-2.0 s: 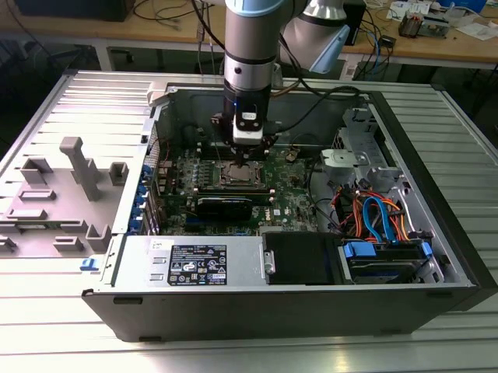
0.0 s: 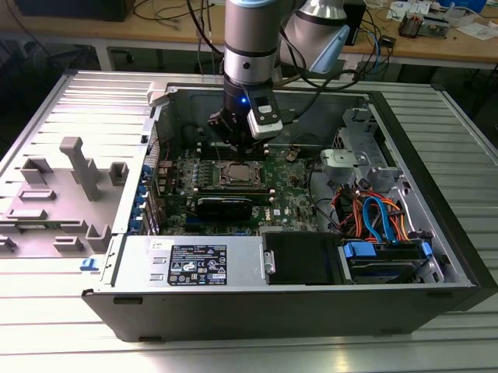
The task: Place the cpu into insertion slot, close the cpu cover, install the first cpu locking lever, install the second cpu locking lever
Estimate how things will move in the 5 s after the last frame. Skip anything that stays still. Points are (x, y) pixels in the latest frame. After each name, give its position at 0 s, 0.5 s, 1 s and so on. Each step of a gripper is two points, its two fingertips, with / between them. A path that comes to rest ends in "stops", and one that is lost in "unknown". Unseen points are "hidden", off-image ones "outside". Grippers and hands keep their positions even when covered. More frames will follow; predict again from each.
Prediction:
gripper: (241, 160)/(241, 160) (235, 159)/(235, 159) (231, 159)/(231, 159) (231, 159)/(230, 159) (229, 156)/(228, 156) (220, 156)/(220, 156) (211, 156)/(211, 156) (210, 152)/(210, 152) stops

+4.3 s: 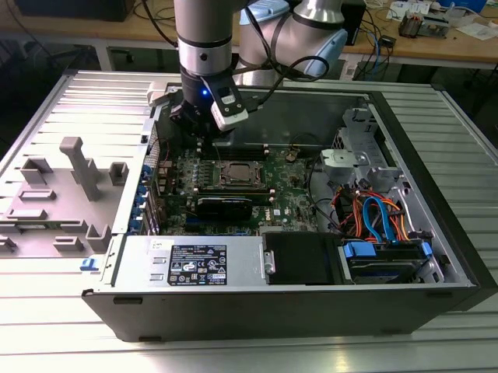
gripper: (208, 150)/(208, 150) (208, 150)/(208, 150) (208, 150)/(208, 150) (208, 150)/(207, 150) (208, 149)/(207, 149) (208, 146)/(208, 146) (208, 144)/(208, 144) (208, 143)/(208, 143) (211, 142)/(211, 142) (216, 143)/(216, 143) (220, 144)/(220, 144)

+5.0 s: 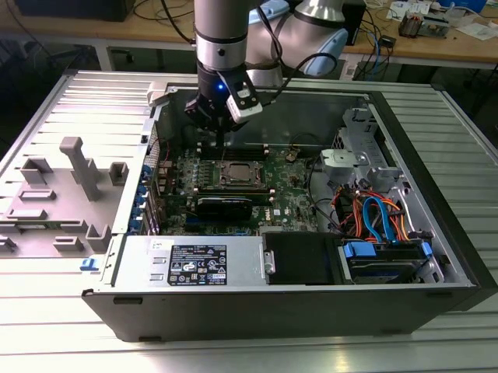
metal cpu locking lever: (223, 152) (231, 153) (235, 154) stops
gripper: (220, 144)/(220, 144) (223, 145)/(223, 145) (223, 145)/(223, 145) (223, 145)/(223, 145) (223, 146)/(223, 146) (224, 146)/(224, 146) (226, 148)/(225, 148) (228, 149)/(228, 149) (231, 149)/(230, 149) (233, 149)/(233, 149) (235, 149)/(235, 149)

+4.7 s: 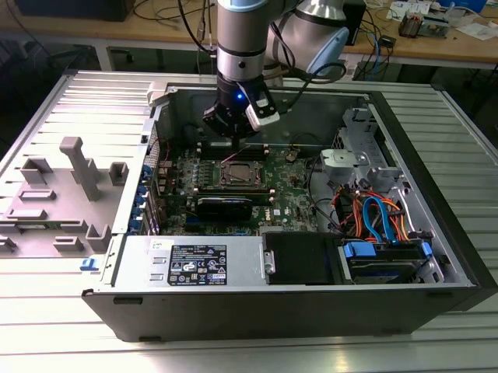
gripper: (234, 149)/(234, 149) (236, 149)/(236, 149) (237, 149)/(237, 149) (238, 150)/(238, 150) (240, 152)/(239, 152) (242, 154)/(241, 154) (243, 155)/(243, 155) (245, 155)/(245, 155) stops

